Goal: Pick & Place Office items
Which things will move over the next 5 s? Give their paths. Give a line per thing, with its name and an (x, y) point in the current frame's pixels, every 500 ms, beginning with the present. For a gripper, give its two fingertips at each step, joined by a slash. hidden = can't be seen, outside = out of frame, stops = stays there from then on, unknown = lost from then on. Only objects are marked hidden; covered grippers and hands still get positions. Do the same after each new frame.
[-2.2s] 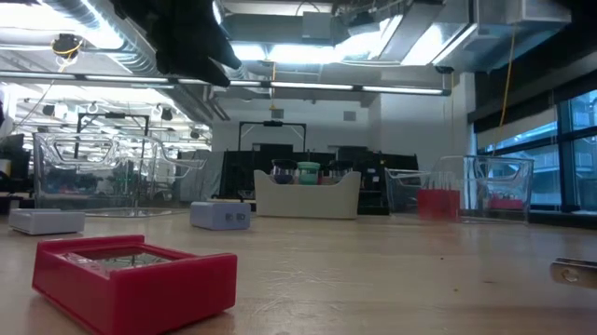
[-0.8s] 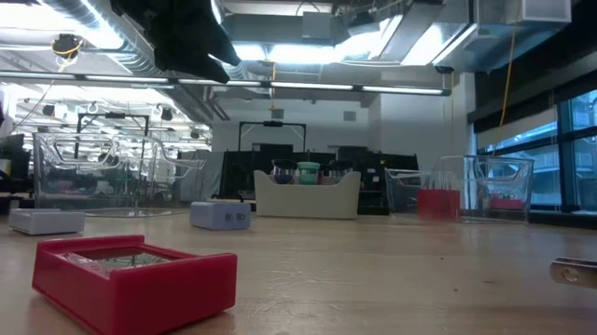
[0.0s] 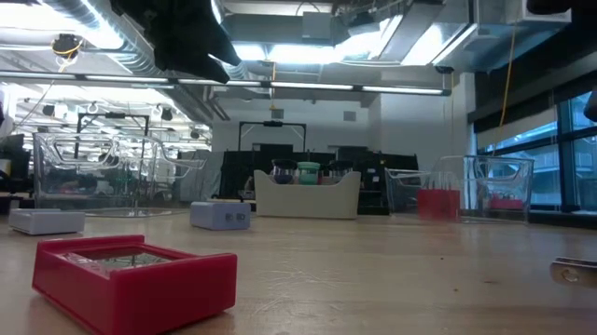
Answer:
red plug charger: (586, 273) (584, 269) (485, 83) (437, 38) (458, 113) (466, 164) (457, 177) (454, 183) (451, 190) (441, 211) (440, 213)
clear plastic bin: (460, 190) (460, 190) (460, 190) (460, 190) (460, 190) (460, 190) (457, 189) (452, 188) (447, 187) (446, 187) (453, 190)
robot's left gripper: (228, 81)/(239, 64) (234, 74)/(246, 55) (240, 64)/(254, 43) stops
robot's right gripper: outside outside (475, 44)/(484, 52) (414, 44)/(431, 43) (457, 123)/(471, 112) (455, 179)/(470, 171) (448, 184)/(465, 181) (448, 191)/(464, 187) (440, 200)/(456, 196) (437, 200)/(457, 194) (443, 156)/(464, 150)

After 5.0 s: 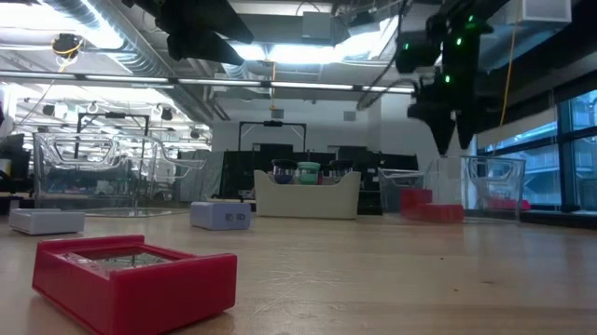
lavender USB charger: (220, 215) (220, 215) (220, 215) (220, 215) (220, 215) (238, 176) (256, 137) (271, 97) (276, 63) (283, 53) (289, 46)
robot's left gripper: (243, 63)/(252, 42) (244, 61)/(253, 40) (249, 53)/(260, 27) (252, 69)/(254, 57) (231, 190)/(207, 193) (238, 215)/(205, 227) (230, 202)/(215, 205) (285, 91)/(286, 88) (278, 65)/(284, 67) (275, 67)/(283, 70) (289, 41)/(300, 43)
robot's right gripper: (443, 156)/(464, 150) (403, 93)/(422, 101) (412, 57)/(428, 71) (415, 100)/(428, 103) (415, 103)/(427, 104) (416, 103)/(427, 104) (416, 104)/(428, 104) (375, 84)/(399, 103) (306, 44)/(327, 80) (289, 29)/(309, 66) (287, 25)/(307, 60)

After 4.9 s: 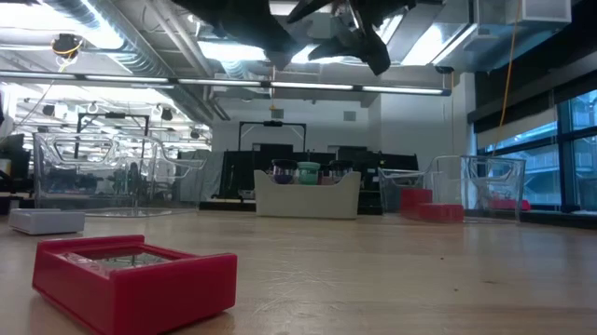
lavender USB charger: (288, 46) (291, 47) (292, 47) (291, 49) (324, 74) (378, 114) (432, 154) (453, 181) (452, 197) (452, 201) (452, 203)
robot's left gripper: (287, 47)/(297, 49) (293, 41)/(304, 43) (287, 49)/(298, 53) (284, 48)/(298, 52) (276, 46)/(298, 47) (272, 53)/(297, 48) (278, 55)/(300, 48) (277, 54)/(300, 47) (277, 54)/(300, 48) (277, 54)/(300, 47) (266, 59)/(266, 45)
robot's right gripper: (287, 26)/(308, 61) (288, 31)/(305, 59) (281, 48)/(292, 64) (282, 48)/(292, 61) (303, 67)/(313, 76) (395, 106)/(405, 107) (450, 153)/(460, 149) (448, 187)/(458, 186) (447, 197)/(457, 197) (445, 196)/(458, 196) (433, 153)/(452, 153)

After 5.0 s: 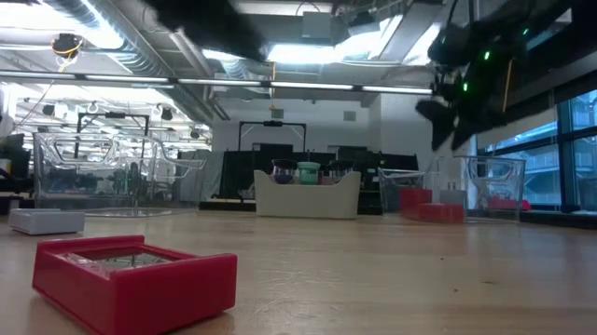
small white box: (47, 221) (47, 221) (47, 221) (47, 221) (59, 210) (122, 152) (185, 94) (167, 73) (146, 114) (138, 165) (141, 189)
robot's left gripper: (266, 59)/(266, 45) (104, 158)/(46, 144) (94, 178)/(12, 175) (84, 223)/(3, 231) (71, 231)/(15, 237) (115, 198)/(80, 202) (195, 100)/(180, 103) (174, 64)/(180, 64) (137, 112)/(148, 115) (139, 170)/(150, 171) (143, 188)/(154, 190)
robot's right gripper: (433, 153)/(452, 153) (420, 107)/(437, 114) (413, 96)/(428, 107) (419, 68)/(431, 84) (434, 32)/(443, 54) (438, 26)/(446, 48) (433, 42)/(442, 62) (431, 56)/(441, 74) stops

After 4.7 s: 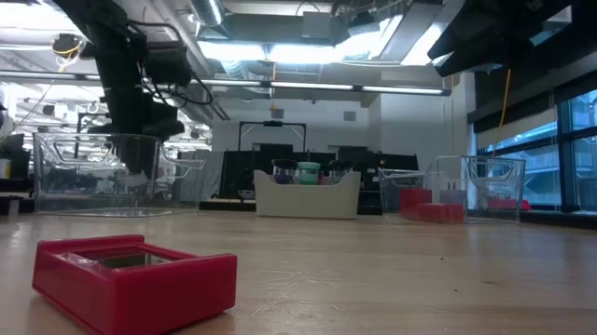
small white box: (139, 178) (142, 197) (144, 206) stops
robot's left gripper: (141, 178)/(152, 179) (141, 196)/(151, 198) (143, 198)/(155, 202) (139, 174)/(154, 178) (203, 125)/(218, 111) (149, 85)/(148, 21) outside outside outside (6, 225)/outside (35, 225)/outside
robot's right gripper: (429, 58)/(439, 75) (429, 58)/(439, 75) (429, 58)/(439, 75) (429, 58)/(439, 75) (429, 58)/(439, 75) (429, 58)/(440, 75) (431, 59)/(442, 80) (431, 61)/(443, 81) (430, 86)/(442, 102) (438, 90)/(449, 110) (440, 89)/(452, 110)

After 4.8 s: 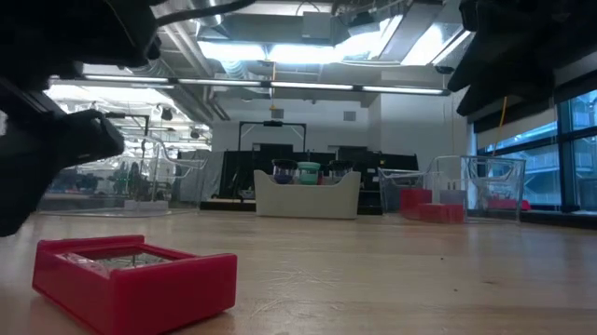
small teal box: hidden hidden hidden hidden hidden hidden hidden hidden hidden (1, 249) (106, 231)
robot's left gripper: (4, 227)/outside (71, 221)/outside (69, 216)/(29, 142) (119, 159)/(141, 139) outside/(50, 156) outside outside outside outside outside (123, 230)/(144, 229)
robot's right gripper: (449, 93)/(459, 116) (452, 92)/(459, 114) (492, 93)/(492, 123) (492, 93)/(492, 123) (492, 91)/(491, 122) (491, 90)/(490, 121) stops

